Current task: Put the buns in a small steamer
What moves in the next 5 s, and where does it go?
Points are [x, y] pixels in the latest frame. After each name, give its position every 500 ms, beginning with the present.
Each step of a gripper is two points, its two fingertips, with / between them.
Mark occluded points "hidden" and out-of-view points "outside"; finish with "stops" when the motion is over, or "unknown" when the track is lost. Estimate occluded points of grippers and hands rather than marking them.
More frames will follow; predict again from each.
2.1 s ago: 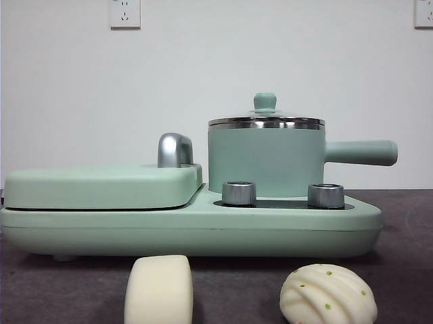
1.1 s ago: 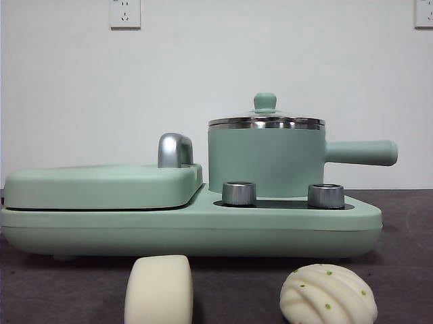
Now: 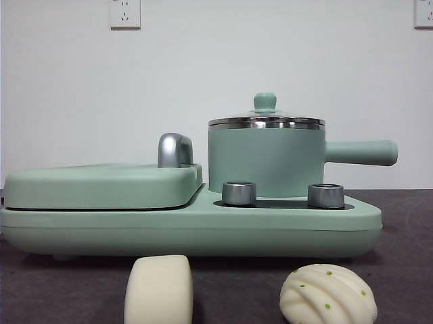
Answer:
glass pot lid with green knob: [267, 113] [267, 113] [267, 113] [267, 113] [267, 113] [267, 113] [267, 113] [267, 113] [264, 104] [235, 87] [165, 92]
left gripper: outside outside [129, 35]/[166, 0] [157, 62]/[201, 24] [199, 79]/[247, 48] [233, 93]/[280, 72] [246, 109]/[283, 96] [254, 109]/[277, 103] [254, 97]/[272, 93] [226, 77]/[244, 72] [158, 83]/[174, 81]

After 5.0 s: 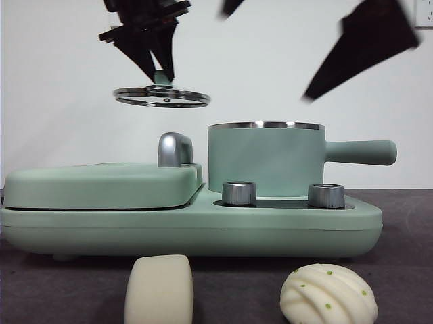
glass pot lid with green knob: [162, 92] [130, 96] stops
plain white rectangular bun: [159, 294] [159, 294] [163, 247] [200, 140] hidden hidden hidden hidden hidden hidden hidden
left gripper: [156, 84]/[171, 81] [123, 86]/[139, 84] stops
right gripper: [223, 16]/[306, 99] [96, 222]/[220, 240] [133, 247]/[203, 246] [182, 133]/[221, 137] [244, 112]/[268, 115] [234, 133]/[279, 142] [254, 83]/[308, 99] [297, 2]/[344, 24] [330, 153]/[395, 170] [303, 274]/[372, 262] [302, 305]/[359, 282]

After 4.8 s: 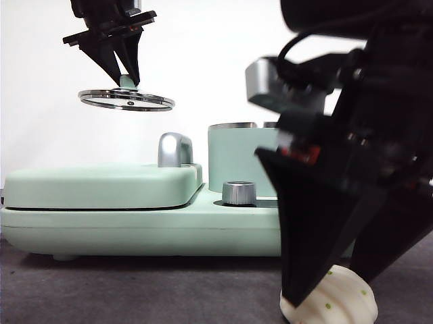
glass pot lid with green knob: [127, 97] [127, 97] [127, 97] [127, 97] [127, 97] [129, 97] [152, 94] [203, 87] [259, 81] [269, 103] [265, 107]
swirled bun with green flecks: [329, 298] [327, 254] [295, 82] [292, 126] hidden hidden hidden hidden hidden hidden hidden
left gripper: [121, 86]/[137, 85] [121, 86]/[137, 85] [121, 86]/[137, 85] [121, 86]/[137, 85] [121, 86]/[137, 85] [123, 86]/[139, 85] [146, 84]/[162, 82] [194, 76]/[212, 73] [248, 69]/[269, 65] [258, 92]/[278, 88] [255, 98]/[275, 94]
right gripper: [292, 304]/[359, 284] [307, 262]/[353, 240] [279, 81]/[317, 76] [277, 126]/[305, 125] [271, 133]/[307, 133] [280, 95]/[321, 98] [298, 47]/[340, 52] outside outside outside outside

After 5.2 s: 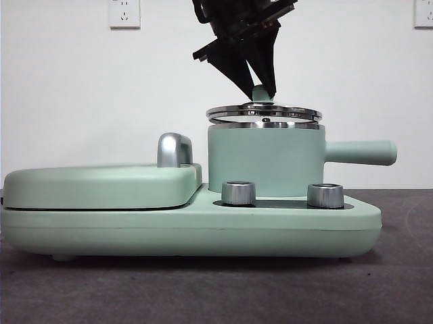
left gripper: [254, 101]/[273, 97] [257, 107]/[276, 103] [250, 109]/[275, 105] [218, 82]/[267, 71] outside outside outside outside outside outside outside

